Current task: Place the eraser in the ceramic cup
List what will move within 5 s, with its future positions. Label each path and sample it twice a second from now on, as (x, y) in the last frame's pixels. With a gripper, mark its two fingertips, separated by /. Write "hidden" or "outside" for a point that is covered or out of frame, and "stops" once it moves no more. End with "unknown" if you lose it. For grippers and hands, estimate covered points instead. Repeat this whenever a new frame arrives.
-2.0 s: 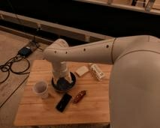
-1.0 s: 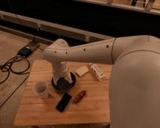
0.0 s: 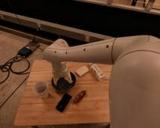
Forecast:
robot's right gripper: (56, 85)/(71, 83) (56, 85)/(71, 83) (60, 88)/(75, 87) (59, 93)/(74, 95) (57, 96)/(72, 97) (56, 99)/(70, 98) (57, 100)/(72, 99) (58, 101)/(72, 100) (59, 101)/(73, 101) (59, 102)/(72, 102) (62, 101)/(68, 101)

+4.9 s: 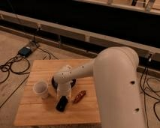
black rectangular eraser: (63, 102) (61, 101) (56, 97) (53, 87) (47, 80) (41, 77) (41, 79) (40, 83) (40, 86) (40, 87) (40, 88)
robot's right gripper: (61, 102)/(69, 102) (64, 100)/(65, 100) (59, 97)/(60, 97) (55, 86)/(56, 86) (48, 78)/(49, 78) (41, 74)/(42, 74) (41, 76)/(42, 75) (39, 80)/(40, 79) (35, 82)/(41, 79) (31, 86)/(46, 77) (30, 88)/(46, 77)

